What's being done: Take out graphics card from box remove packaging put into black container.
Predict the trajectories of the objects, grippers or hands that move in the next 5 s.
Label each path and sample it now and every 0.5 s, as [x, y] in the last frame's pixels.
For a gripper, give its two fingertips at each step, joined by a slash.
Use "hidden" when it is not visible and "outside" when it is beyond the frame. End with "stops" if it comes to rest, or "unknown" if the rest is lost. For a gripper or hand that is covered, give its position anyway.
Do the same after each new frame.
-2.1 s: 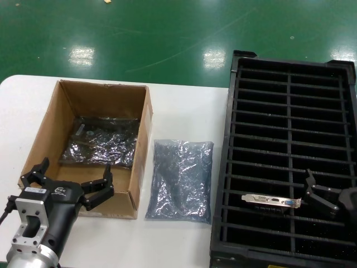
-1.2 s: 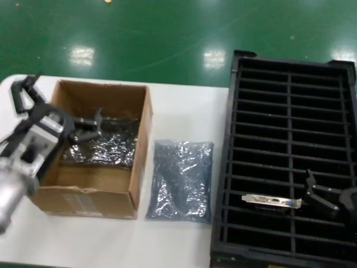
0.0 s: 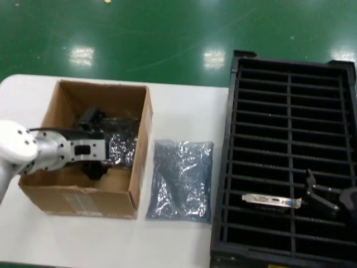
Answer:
graphics card: [102, 142] [102, 142] [102, 142] [103, 141] [103, 136] [102, 133] [97, 120] [96, 106] [110, 116] [119, 130] [119, 129]
translucent antistatic bag: [102, 141] [102, 141] [102, 141] [103, 140] [103, 135] [102, 132] [98, 120] [100, 106] [115, 117] [125, 132] [124, 130]
robot's left gripper: [107, 118]/[109, 165] [107, 132]/[105, 176] [102, 132]/[101, 166] [102, 137]/[102, 154] [100, 135]/[99, 141] [97, 132]/[97, 134] [94, 110]/[94, 112] [83, 72]/[83, 75] [100, 86]/[101, 90] [115, 115]/[116, 119] [115, 115]/[116, 119]
robot's right gripper: [311, 171]/outside [311, 171]/outside [311, 171]/outside [311, 171]/outside [311, 171]/outside [311, 171]/outside [311, 171]/outside [311, 171]/outside [311, 171]/outside [311, 170]/outside [305, 156]/outside

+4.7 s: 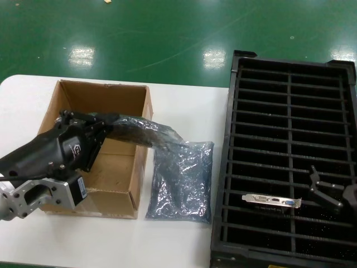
robot's right gripper: [314, 167]/outside [289, 153]/[347, 139] [232, 153]/[271, 132] [184, 151]/[206, 132] [185, 148]/[191, 142] [175, 150]/[177, 148] [183, 145]/[185, 143] [176, 147]/[178, 145] [171, 141]/[173, 139] [170, 144]/[172, 141] [164, 133]/[166, 131]

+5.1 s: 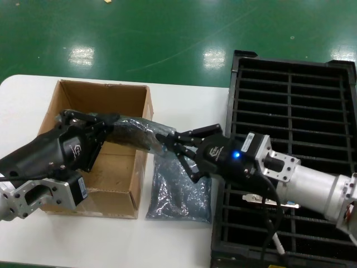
graphics card: [119, 130] [119, 132] [118, 127] [118, 127] [117, 127] [117, 126] [127, 127] [140, 129] [208, 134] [258, 157] [254, 157]
translucent antistatic bag: [123, 132] [122, 133] [124, 129] [127, 131] [129, 131] [127, 129] [129, 126] [132, 121] [134, 117] [136, 114] [135, 113]
robot's right gripper: [161, 137]/[163, 134] [155, 149]/[157, 147] [162, 136]/[163, 134] [161, 133]/[165, 129] [150, 142]/[160, 130] [143, 138]/[155, 124] [150, 134]/[155, 129] [171, 136]/[176, 131] [233, 149]/[238, 143] [285, 170]/[290, 163] [281, 172]/[285, 165]

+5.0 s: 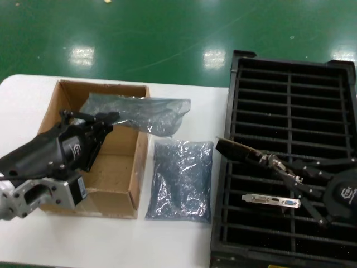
graphics card: [254, 157] [265, 179] [269, 179] [278, 181] [277, 177] [277, 177] [276, 177] [273, 178] stops
robot's right gripper: [281, 172]/[285, 165] [294, 184]/[296, 176] [297, 182]/[299, 174] [304, 183]/[306, 176] [304, 181]/[305, 174] [306, 180]/[307, 172] [306, 185]/[306, 177] [303, 185]/[303, 177] [293, 178]/[293, 170] [298, 181]/[298, 173] [295, 180]/[294, 172]

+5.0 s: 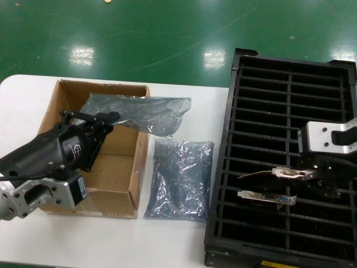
graphics card: [272, 180] [264, 180] [262, 185] [262, 189] [263, 183] [263, 176] [261, 178] [259, 181] stops
translucent antistatic bag: [136, 114] [136, 114] [136, 114] [136, 114] [136, 114] [136, 114] [136, 114] [136, 114] [146, 111] [163, 105] [181, 100]
robot's left gripper: [115, 116]/[116, 119] [115, 116]/[116, 119] [115, 116]/[116, 119] [115, 116]/[116, 119] [115, 116]/[116, 119] [115, 116]/[116, 119] [115, 116]/[116, 119] [115, 116]/[116, 119] [115, 116]/[116, 119] [116, 116]/[117, 119] [146, 101]/[148, 105]
robot's right gripper: [295, 180]/[294, 172] [280, 181]/[279, 173] [276, 192]/[275, 184] [274, 192]/[273, 184] [272, 186]/[271, 178] [274, 173]/[274, 166] [269, 173]/[269, 165] [266, 178]/[266, 160] [273, 155]/[286, 115] [285, 151]/[313, 104] [285, 154]/[316, 102]

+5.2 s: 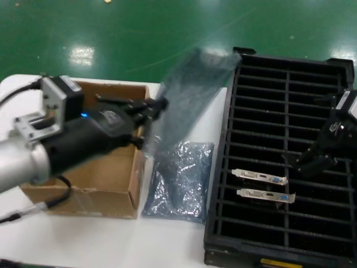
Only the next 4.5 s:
translucent antistatic bag: [187, 98] [187, 132] [190, 152] [195, 162] [199, 168] [200, 171] stops
robot's left gripper: [162, 105]/[165, 107] [186, 145]/[189, 146] [173, 147]/[176, 147] [174, 138]/[181, 139] [128, 94]/[150, 99] [61, 45]/[105, 78] [81, 60]/[134, 98] [90, 77]/[146, 111] [84, 98]/[142, 123] [68, 127]/[127, 142]
robot's right gripper: [285, 154]/[316, 102] [285, 154]/[316, 102] [285, 154]/[316, 102] [285, 154]/[316, 102] [285, 154]/[316, 102] [281, 154]/[312, 102] [253, 152]/[289, 102] [241, 145]/[284, 101] [250, 140]/[302, 107] [277, 147]/[335, 128]

